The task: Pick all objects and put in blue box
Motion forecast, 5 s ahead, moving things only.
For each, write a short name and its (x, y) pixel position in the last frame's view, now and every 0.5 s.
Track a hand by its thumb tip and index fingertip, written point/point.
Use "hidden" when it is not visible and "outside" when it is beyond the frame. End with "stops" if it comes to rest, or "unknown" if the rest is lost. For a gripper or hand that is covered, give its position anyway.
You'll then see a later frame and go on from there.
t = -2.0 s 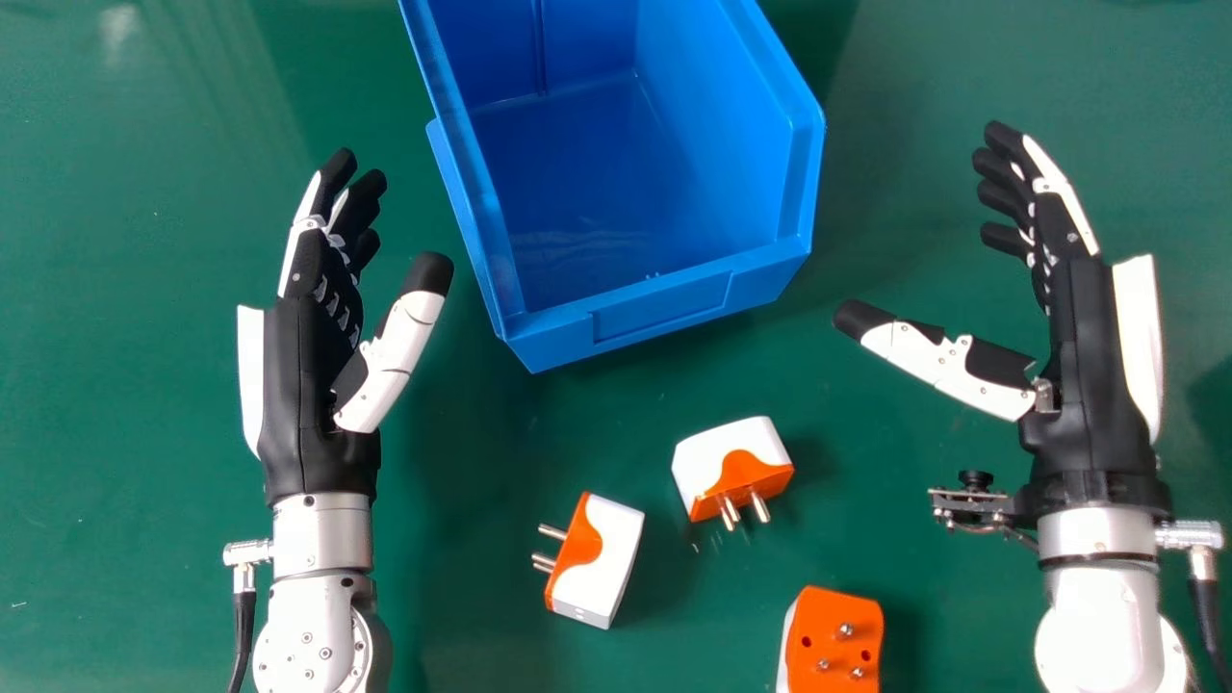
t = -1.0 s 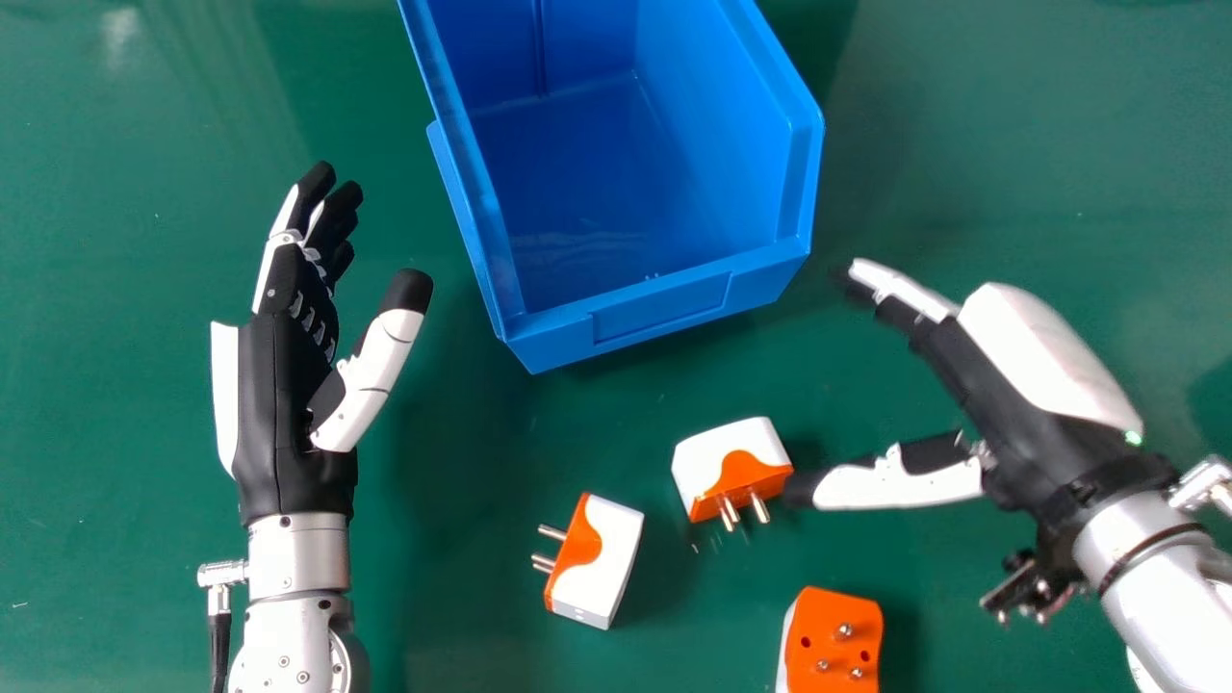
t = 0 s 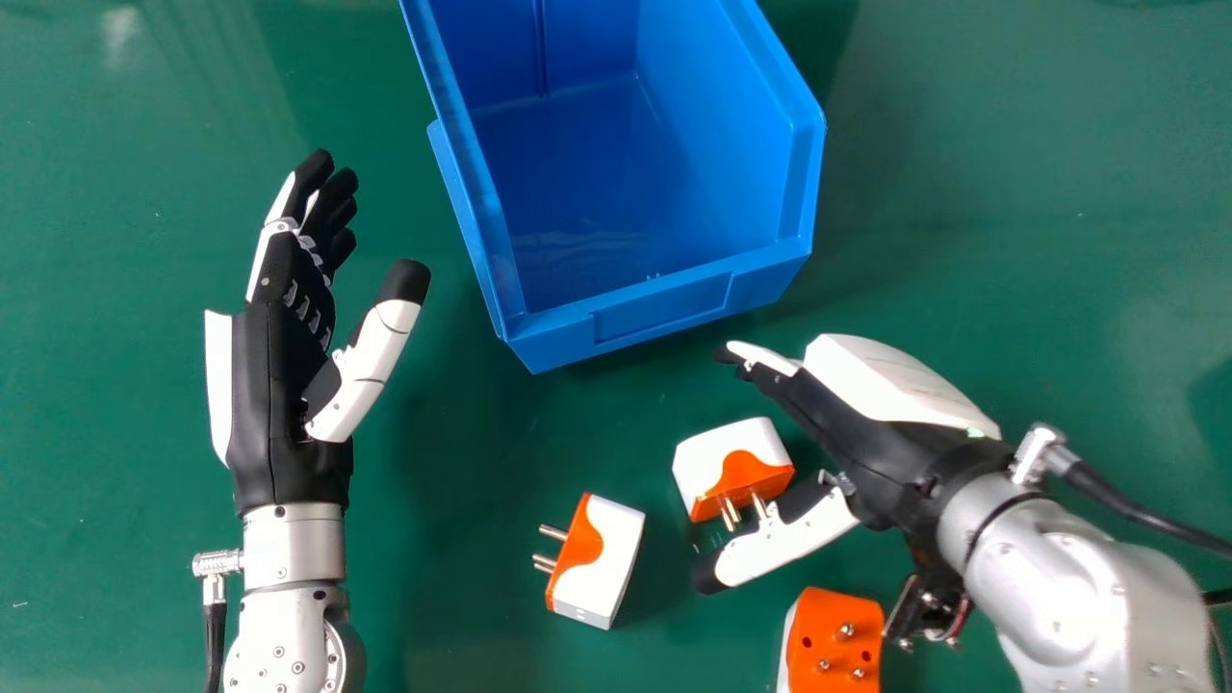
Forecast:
white and orange plug adapter: (732, 470) (732, 470) (732, 470) (732, 470) (732, 470) (732, 472) (724, 437) (729, 423) (717, 449) (701, 485) (681, 427)
right robot hand: (699, 579)/(718, 354) (693, 579)/(717, 354) (687, 583)/(708, 364) (691, 548)/(715, 341) (699, 543)/(710, 373) (701, 547)/(710, 379) (705, 506)/(701, 354) (708, 487)/(707, 370) (696, 517)/(696, 403) (681, 558)/(681, 441) (648, 499)/(657, 378)

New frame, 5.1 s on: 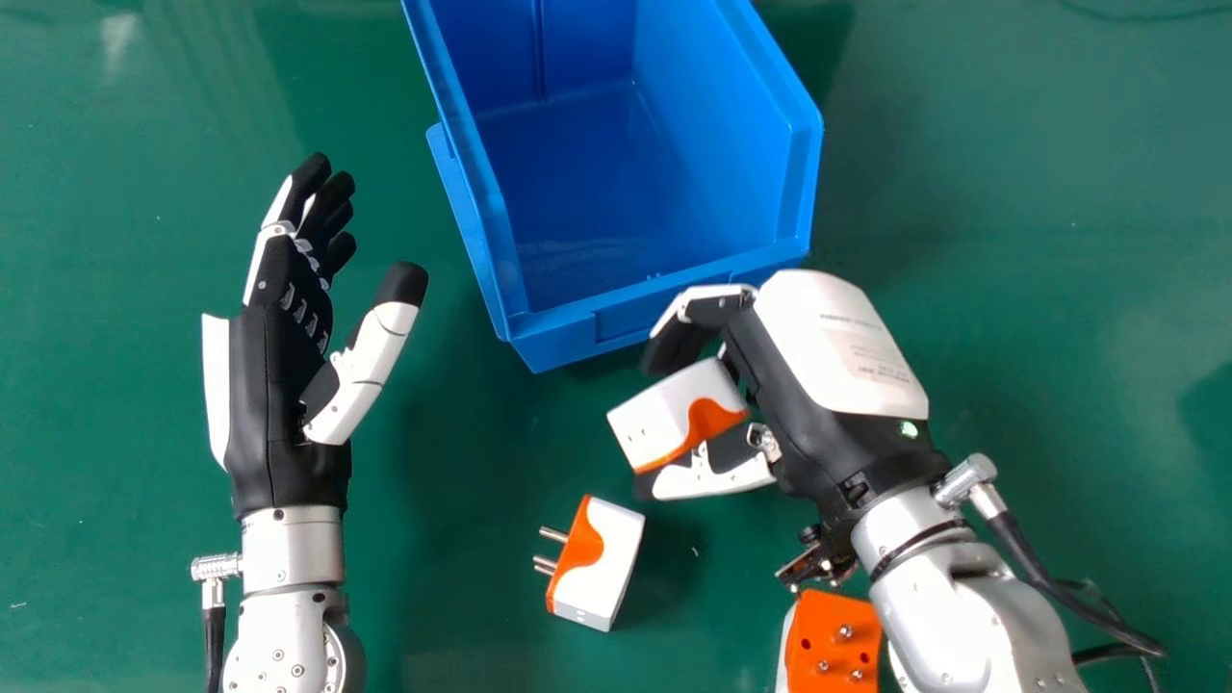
white and orange plug adapter: (678, 416) (677, 345) (705, 290) (710, 253) (690, 216) (667, 179) (640, 142) (619, 132) (614, 167) (623, 192) (638, 187)
left robot hand: (410, 271)/(320, 160) (407, 271)/(316, 162) (407, 271)/(317, 162) (407, 269)/(316, 160) (407, 263)/(317, 155) (408, 255)/(318, 147) (409, 244)/(319, 135) stops
right robot hand: (641, 487)/(653, 366) (624, 410)/(655, 279) (635, 345)/(693, 219) (633, 306)/(703, 184) (614, 272)/(680, 147) (600, 239)/(653, 114) (593, 205)/(622, 86) (588, 197)/(596, 83) (590, 232)/(585, 120) (606, 256)/(590, 151) (615, 244)/(591, 121)

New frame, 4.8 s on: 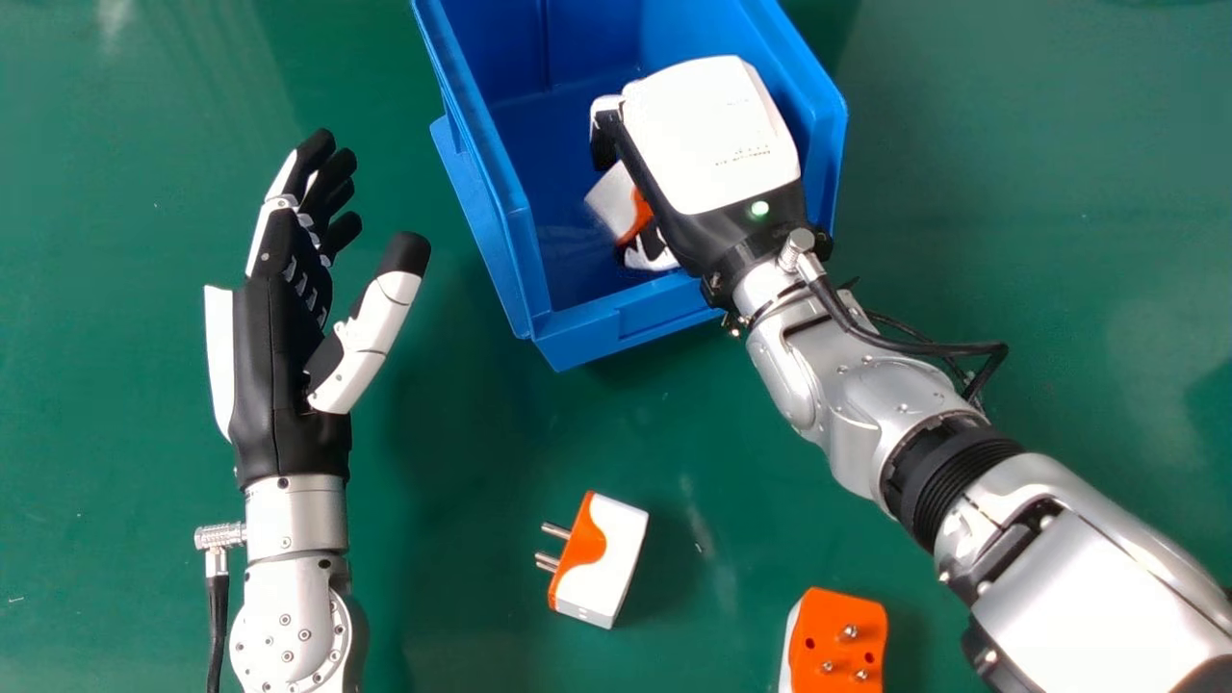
white and orange plug adapter: (593, 560) (593, 560) (593, 560) (593, 560) (593, 560) (593, 560) (593, 560) (593, 560) (597, 539) (600, 522) (599, 519)
left robot hand: (412, 241)/(323, 135) (418, 244)/(333, 135) (420, 249)/(332, 138) (420, 252)/(331, 139) (418, 258)/(329, 143) stops
right robot hand: (624, 256)/(603, 160) (603, 226)/(574, 64) (626, 230)/(700, 9) (670, 381)/(777, 119) (651, 491)/(716, 234) (615, 583)/(626, 341) (581, 656)/(549, 425) (566, 653)/(551, 443) (568, 610)/(549, 422) (589, 596)/(562, 444) (599, 599)/(566, 457)

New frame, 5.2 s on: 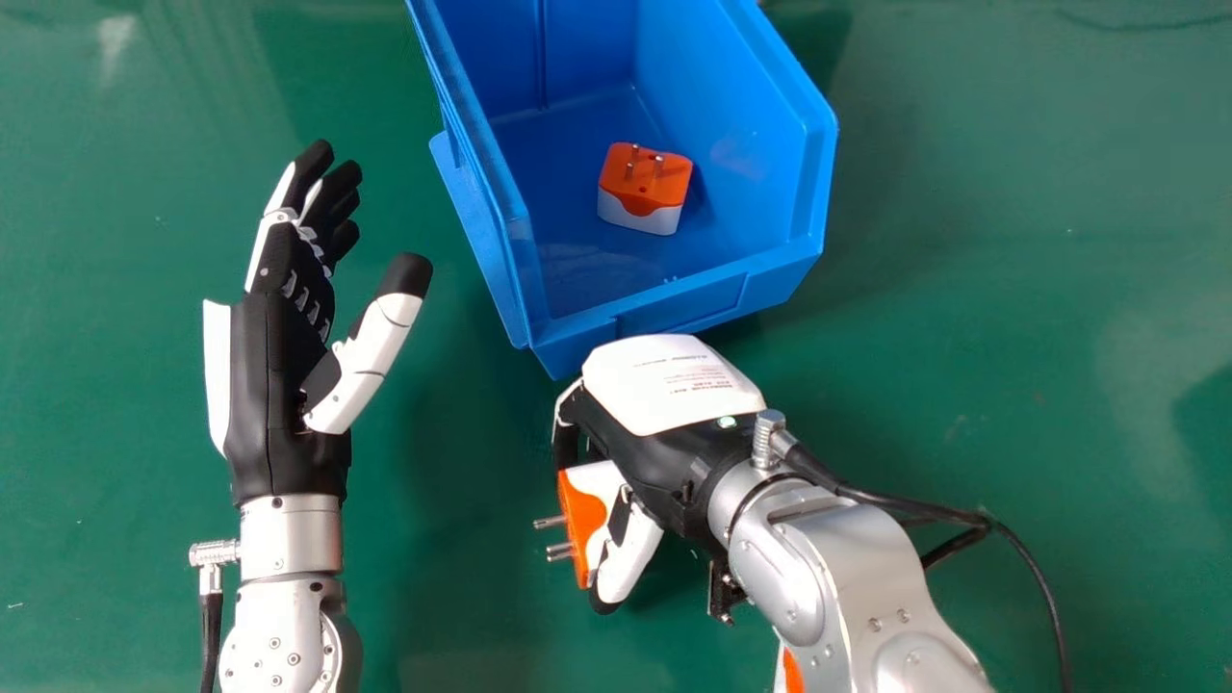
white and orange plug adapter: (599, 522) (587, 524) (608, 506) (608, 437) (611, 315) (653, 223) (645, 216) (637, 208) (629, 200) (620, 201) (610, 202)
right robot hand: (601, 604)/(564, 460) (591, 604)/(556, 464) (606, 585)/(579, 445) (593, 516)/(583, 373) (573, 394)/(599, 245) (587, 302)/(664, 146) (594, 291)/(646, 145) (601, 280)/(628, 144) (608, 270)/(610, 142) (602, 270)/(596, 145) (595, 270)/(582, 147)

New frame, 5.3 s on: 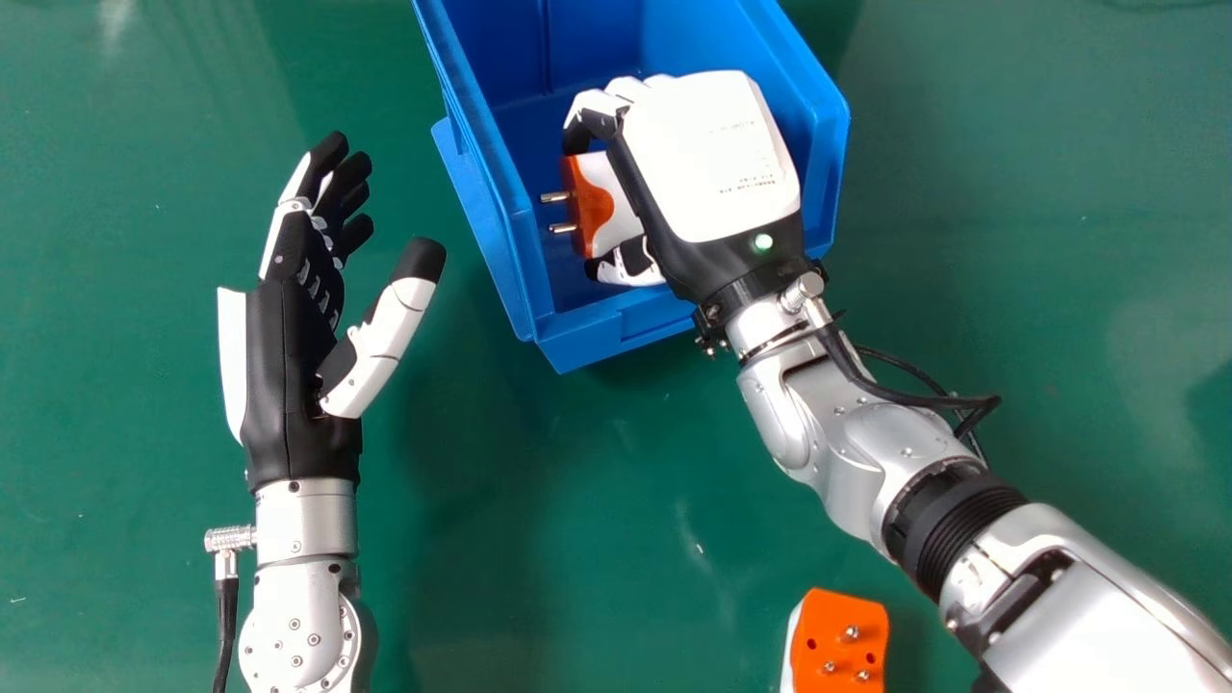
white and orange plug adapter: (604, 202) (573, 206) (554, 208) stops
left robot hand: (427, 246)/(339, 137) (429, 249)/(339, 139) (430, 254)/(342, 144) (435, 262)/(345, 148) (437, 263)/(344, 147) (435, 268)/(342, 152) stops
right robot hand: (591, 270)/(574, 148) (579, 247)/(595, 56) (590, 223)/(665, 0) (673, 251)/(867, 6) (744, 381)/(938, 59) (758, 486)/(900, 198) (773, 591)/(862, 338) (784, 663)/(833, 432) (791, 684)/(817, 458) (808, 691)/(802, 471) (832, 691)/(787, 475)

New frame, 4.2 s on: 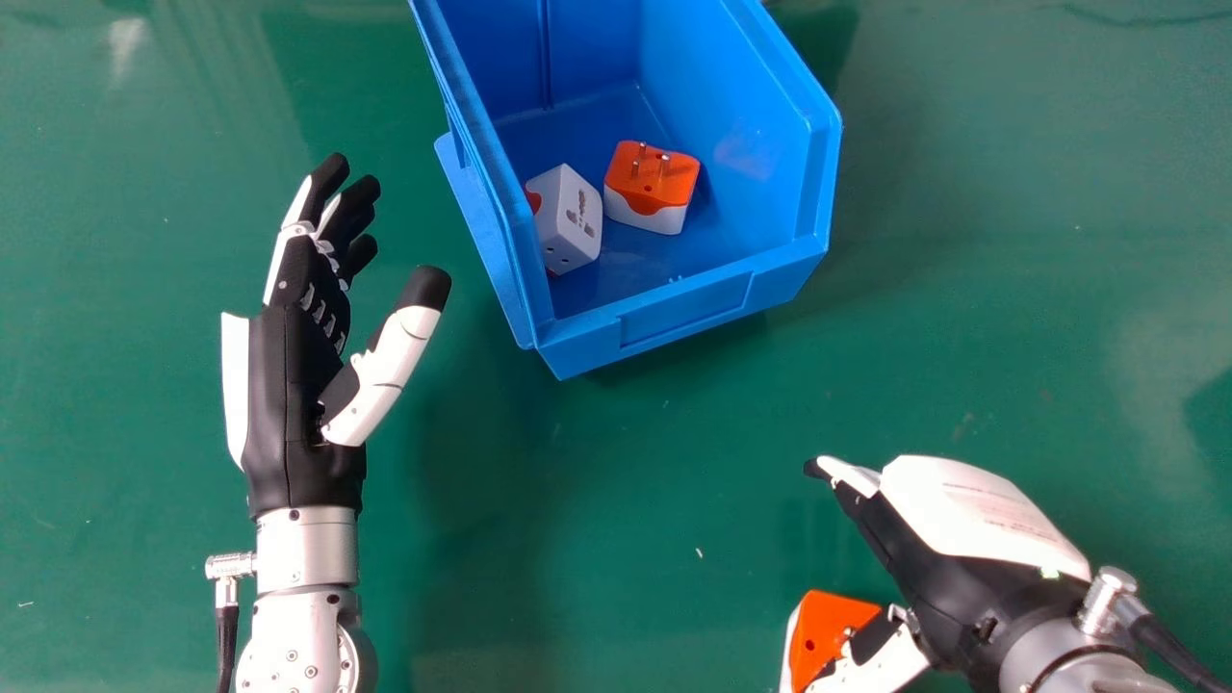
white and orange plug adapter: (832, 649) (832, 649) (829, 644) (828, 635) (834, 623) (843, 597) (837, 595) (816, 579) (801, 501) (789, 414) (785, 338)
right robot hand: (793, 691)/(810, 468) (817, 691)/(796, 473) (826, 691)/(774, 475) (819, 691)/(760, 480) (820, 691)/(776, 492) (816, 686)/(803, 511) (803, 679)/(811, 533) (774, 655)/(794, 516) (749, 578)/(785, 434) (728, 491)/(781, 340) (716, 415)/(781, 253)

